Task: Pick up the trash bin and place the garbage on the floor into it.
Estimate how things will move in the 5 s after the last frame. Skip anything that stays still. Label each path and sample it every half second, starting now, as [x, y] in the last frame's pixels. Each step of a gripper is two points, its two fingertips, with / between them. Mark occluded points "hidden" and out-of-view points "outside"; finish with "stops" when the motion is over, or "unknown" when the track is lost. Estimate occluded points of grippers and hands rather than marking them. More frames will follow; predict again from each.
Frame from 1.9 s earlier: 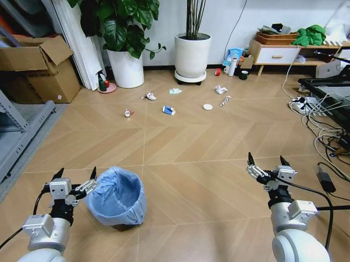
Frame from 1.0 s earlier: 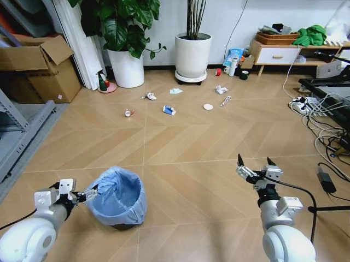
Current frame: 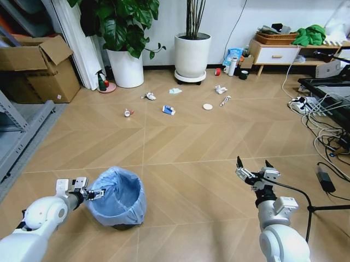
trash bin with blue liner: [116, 198] [115, 198] [118, 190] [118, 184] [111, 181] [113, 182] [115, 183] stops
crushed red can: [129, 113] [129, 113] [129, 113] [129, 113] [128, 114] [129, 121] [134, 139] [142, 156] [154, 172] [165, 186] [170, 194]
blue and white carton: [169, 110] [169, 110] [169, 110] [169, 110] [169, 111] [172, 119] [182, 136] [194, 152] [210, 166] [225, 180] [232, 187]
crumpled printed paper: [149, 96] [149, 96] [149, 96] [149, 96] [149, 97] [151, 103] [157, 116] [166, 128] [178, 138] [189, 148] [193, 153]
light blue tissue: [176, 91] [176, 91] [176, 91] [176, 91] [176, 92] [178, 97] [187, 108] [198, 119] [210, 128] [221, 136] [226, 141]
robot's left gripper: [86, 191]/[105, 190] [92, 190]/[100, 190] [99, 187]/[99, 187] [98, 179]/[99, 179] [87, 180]/[87, 179] [92, 180]/[92, 180] [92, 180]/[93, 180] [94, 181]/[94, 181] stops
robot's right gripper: [264, 160]/[240, 158] [264, 160]/[240, 157] [264, 160]/[240, 158] [272, 157]/[247, 153] [272, 157]/[248, 154] [274, 157]/[249, 154] [272, 159]/[247, 156] [271, 159]/[246, 157] [270, 160]/[245, 157] [270, 161]/[245, 158] [264, 162]/[240, 160]

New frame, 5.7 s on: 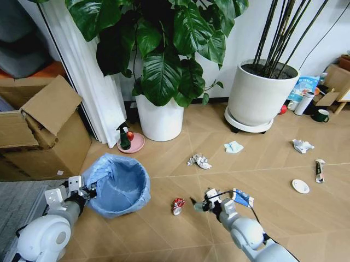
trash bin with blue liner: [116, 186] [117, 187] [118, 187] [118, 188] [118, 188] [118, 187] [119, 187] [121, 189] [131, 184] [138, 178] [135, 178]
crushed red can: [178, 206] [178, 206] [178, 206] [178, 206] [176, 206] [176, 207] [182, 181] [183, 145] [154, 142] [140, 175] [141, 192]
robot's left gripper: [95, 182]/[95, 182] [96, 183]/[96, 183] [95, 184]/[96, 184] [95, 185]/[96, 185] [95, 185]/[96, 184] [96, 184]/[96, 184] [96, 184]/[97, 184] [101, 186]/[102, 186] [111, 176]/[112, 176] [120, 170]/[121, 170] [119, 170]/[119, 170]
robot's right gripper: [206, 189]/[191, 198] [192, 199]/[184, 214] [180, 199]/[172, 215] [178, 205]/[169, 219] [175, 208]/[171, 214] [175, 208]/[171, 213] [179, 185]/[175, 188] [183, 144]/[178, 148] [146, 140]/[141, 145] [135, 163]/[129, 171] [141, 151]/[126, 165]

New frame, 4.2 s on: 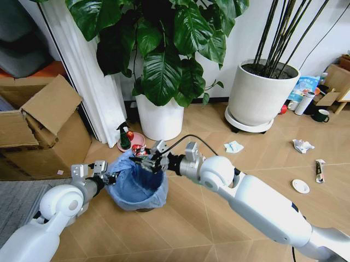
trash bin with blue liner: [137, 181] [138, 177] [132, 179] [132, 182] [135, 186] [135, 188] [135, 190] [135, 190] [137, 189] [140, 186] [141, 183]
crushed red can: [139, 151] [141, 191] [141, 194] [142, 198] [144, 201] [143, 204] [143, 206] [143, 206] [145, 206] [148, 202] [149, 199]
blue and white carton: hidden hidden [243, 198] [243, 198] [242, 198] [240, 195] [237, 193] [241, 186] [231, 154] [185, 136] [147, 147]
robot's left gripper: [117, 173]/[118, 173] [120, 169]/[120, 169] [116, 171]/[116, 171] [112, 173]/[112, 173] [116, 180]/[117, 180] [116, 181]/[117, 181] [116, 181]/[116, 181] [116, 181]/[116, 181] [118, 181]/[118, 181] [120, 180]/[121, 180] [124, 172]/[125, 172]
robot's right gripper: [138, 150]/[133, 156] [136, 165]/[127, 176] [158, 139]/[143, 150] [220, 159]/[208, 168] [254, 186]/[241, 193] [252, 194]/[238, 200] [241, 196]/[235, 198] [241, 195]/[240, 195] [238, 162]/[238, 162] [180, 124]/[179, 124] [141, 156]/[141, 157]

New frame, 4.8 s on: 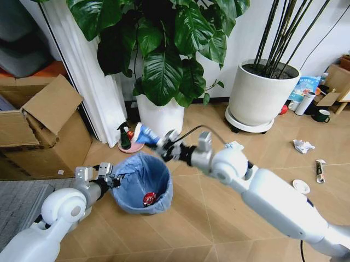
trash bin with blue liner: [142, 183] [141, 182] [141, 181] [140, 182] [140, 183] [140, 184] [140, 186] [141, 188] [142, 189] [142, 190] [138, 190]
crushed red can: [150, 200] [148, 199] [146, 198] [146, 199] [145, 201] [144, 202] [144, 205] [144, 208] [146, 210] [146, 210] [142, 209]
blue and white carton: [148, 137] [147, 161] [147, 185] [147, 191] [147, 193] [147, 195] [147, 197] [147, 199] [148, 201] [148, 201] [145, 201]
crumpled printed paper: hidden hidden [200, 161] [200, 161] [200, 161] [200, 161] [199, 161] [197, 162] [178, 162] [168, 164] [169, 175]
light blue tissue: [234, 147] [234, 147] [234, 147] [234, 147] [234, 147] [234, 147] [233, 147] [231, 147] [214, 148] [205, 150] [208, 159]
robot's left gripper: [124, 174]/[124, 174] [124, 172]/[125, 172] [123, 172]/[123, 172] [121, 174]/[121, 174] [121, 174]/[122, 174] [121, 175]/[122, 175] [123, 177]/[123, 177] [122, 179]/[123, 179] [123, 180]/[124, 180] [122, 181]/[123, 181] [120, 180]/[121, 180]
robot's right gripper: [146, 146]/[146, 146] [142, 162]/[137, 168] [144, 160]/[132, 176] [183, 138]/[168, 147] [213, 144]/[198, 148] [242, 146]/[224, 150] [250, 151]/[231, 154] [245, 159]/[226, 161] [244, 160]/[225, 163] stops

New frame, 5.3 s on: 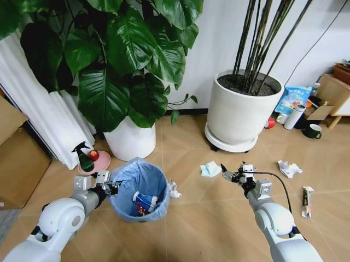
trash bin with blue liner: [139, 190] [134, 189] [129, 187] [128, 186] [127, 185] [128, 185] [129, 185] [129, 185] [132, 188] [139, 186] [146, 185]
crushed red can: [143, 209] [138, 208] [134, 204] [132, 202] [131, 201] [132, 201] [133, 201] [134, 202] [136, 204] [143, 202] [149, 200]
blue and white carton: [145, 201] [141, 200] [137, 197] [135, 195] [135, 194] [136, 194] [136, 195] [137, 196] [140, 198] [146, 196] [153, 194]
crumpled printed paper: [171, 189] [171, 201] [170, 200] [170, 200] [170, 200] [171, 199] [172, 194] [174, 174] [170, 149] [160, 151] [149, 153]
light blue tissue: [211, 169] [213, 180] [213, 179] [213, 179] [213, 179] [213, 179] [213, 179] [213, 179] [213, 179] hidden hidden
robot's left gripper: [121, 181]/[121, 181] [116, 181]/[116, 181] [111, 178]/[111, 178] [110, 177]/[110, 177] [109, 175]/[110, 175] [110, 176]/[111, 176] [111, 176]/[111, 176] [111, 176]/[111, 176] [116, 177]/[116, 177] [131, 173]/[132, 173] [134, 172]/[134, 172]
robot's right gripper: [241, 162]/[222, 165] [234, 163]/[216, 168] [206, 177]/[194, 189] [177, 186]/[168, 199] [174, 193]/[164, 205] [173, 195]/[166, 203] [171, 196]/[170, 198] [175, 175]/[175, 175] [171, 136]/[171, 137] [153, 132]/[153, 132] [148, 149]/[148, 149]

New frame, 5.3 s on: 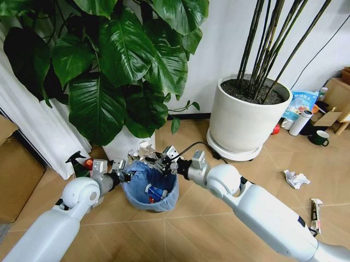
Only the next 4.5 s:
trash bin with blue liner: [150, 185] [149, 181] [147, 181] [142, 183] [142, 186] [143, 187] stops
crumpled printed paper: [143, 154] [147, 164] [149, 191] [144, 194] [145, 196] stops
light blue tissue: hidden hidden hidden [213, 179] [213, 179] [212, 179] [210, 179] [207, 179] [205, 168] [201, 146]
robot's left gripper: [135, 171]/[135, 171] [133, 170]/[134, 170] [132, 170]/[132, 170] [126, 172]/[126, 173] [127, 175]/[127, 175] stops
robot's right gripper: [149, 155]/[146, 158] [152, 155]/[142, 168] [158, 146]/[144, 162] [207, 144]/[192, 150] [217, 171]/[204, 175] [218, 175]/[204, 177] [213, 178]/[202, 180] [209, 179]/[205, 180] [208, 169]/[208, 169] [201, 141]/[201, 141]

